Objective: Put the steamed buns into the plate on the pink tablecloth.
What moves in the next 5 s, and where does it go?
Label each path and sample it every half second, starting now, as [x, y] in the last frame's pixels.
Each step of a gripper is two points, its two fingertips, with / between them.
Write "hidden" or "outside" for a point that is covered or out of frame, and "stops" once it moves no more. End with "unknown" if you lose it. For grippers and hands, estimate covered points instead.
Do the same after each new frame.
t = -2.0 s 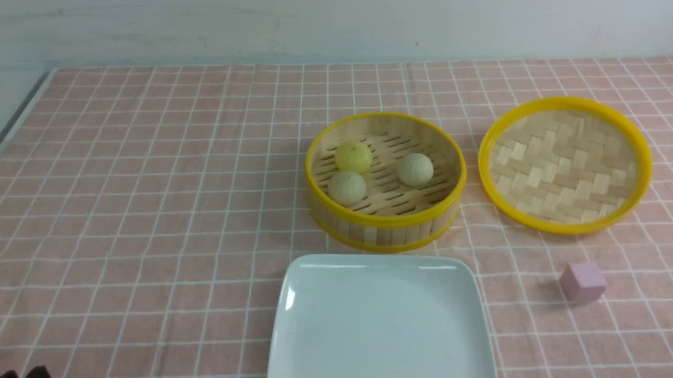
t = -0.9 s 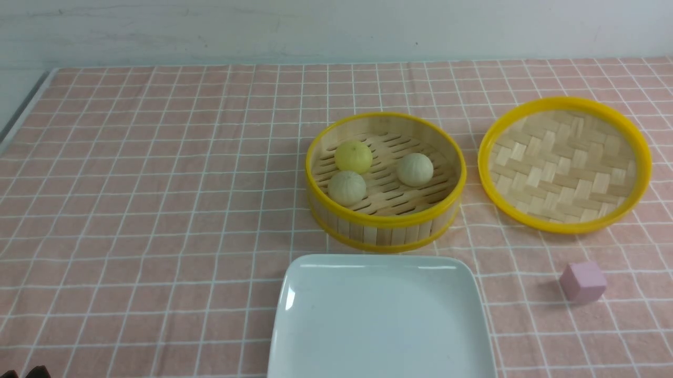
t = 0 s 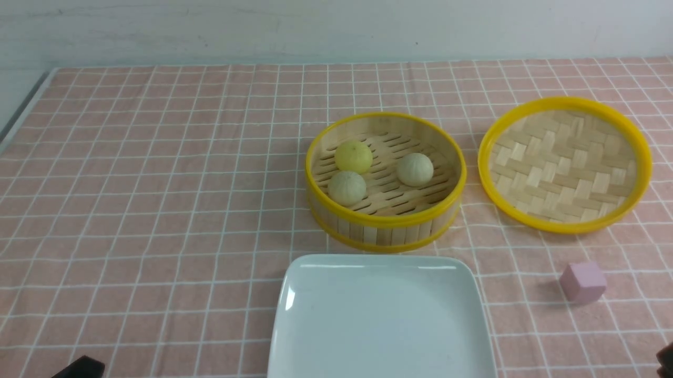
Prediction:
white steamed bun: [414, 169] [414, 169] [414, 169] [414, 169] [417, 168] [424, 165] [431, 162] [435, 217] [439, 286] [441, 320] [442, 321]
robot's left gripper: outside/[90, 368] [59, 318]/[60, 317] [142, 322]/[142, 322] [155, 310]/[158, 309] [154, 305]/[159, 303] [155, 305]/[161, 302] [154, 305]/[162, 301] [153, 306]/[163, 301] [152, 305]/[164, 299] [147, 300]/[160, 294] [221, 265]/[221, 265]
robot's right gripper: [664, 352]/[664, 368] outside [542, 273]/[543, 272] [441, 222]/[446, 220] [404, 164]/[433, 153] [406, 163]/[430, 152] [416, 164]/[418, 163] [454, 226]/[457, 225] [410, 302]/[441, 291] [539, 220]/[541, 218] outside

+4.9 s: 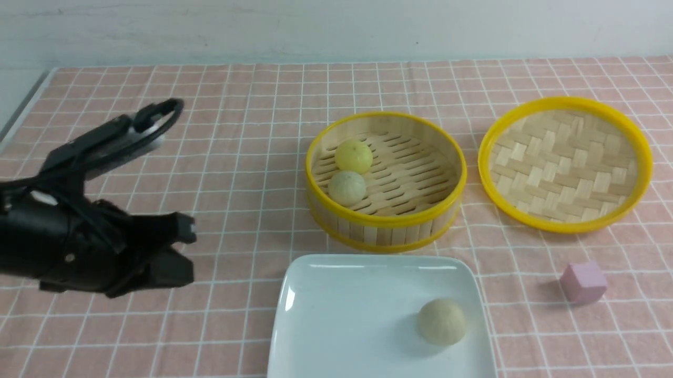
white steamed bun: [347, 188] [347, 188] [339, 199] [318, 226] [297, 254] [325, 306] [333, 317] [333, 317] [333, 317] [333, 317] hidden
yellow steamed bun: [353, 158] [353, 158] [353, 158] [353, 158] [353, 158] [353, 158] [353, 158] [341, 134] [326, 105] [310, 76] [310, 279]
robot's left gripper: [185, 275]/[185, 275] [338, 193]/[349, 191] [338, 175]/[361, 176] [345, 151]/[348, 151] [293, 172]/[296, 172] [326, 301]/[348, 303] [361, 184]/[377, 182] [353, 136]/[372, 134] [355, 160]/[357, 160] [314, 79]/[316, 79] [313, 250]/[316, 251]
robot's right gripper: outside outside outside outside outside outside outside outside outside outside [671, 320]/outside

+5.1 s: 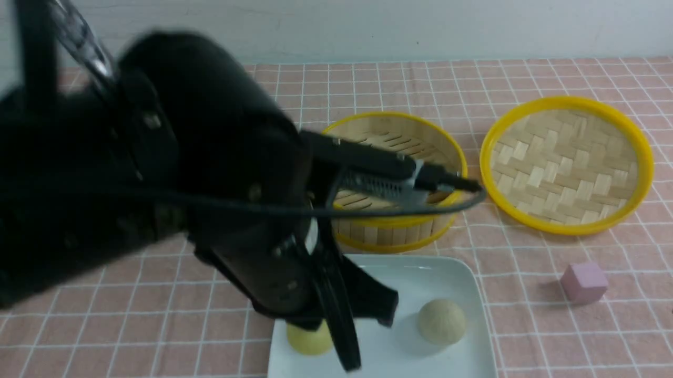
yellow steamed bun: [310, 331] hidden [335, 376] stops
robot's left gripper: [312, 302]/[315, 303] [328, 369]/[334, 370] [319, 351]/[360, 355] [301, 304]/[302, 304] [298, 307]/[298, 307] [292, 305]/[294, 305] [277, 309]/[280, 310] [194, 300]/[197, 301] [139, 271]/[142, 272] [202, 251]/[205, 253] [191, 289]/[195, 292]
robot's right gripper: [671, 320]/outside [670, 321]/outside outside [665, 305]/[665, 305] [586, 291]/[587, 291] [590, 293]/[590, 292] outside outside stops

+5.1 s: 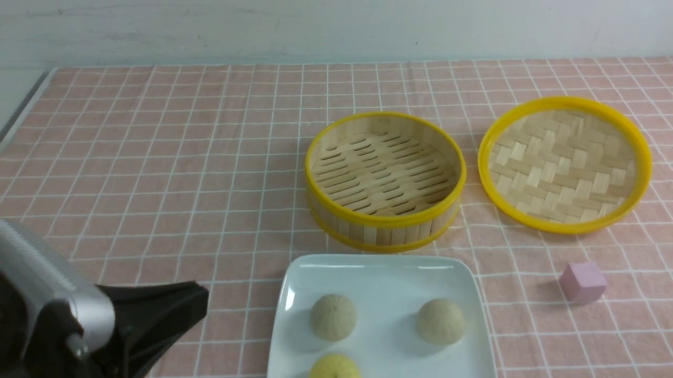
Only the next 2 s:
robot's left gripper: [194, 296]/[199, 300] [38, 325]/[46, 325] outside outside outside

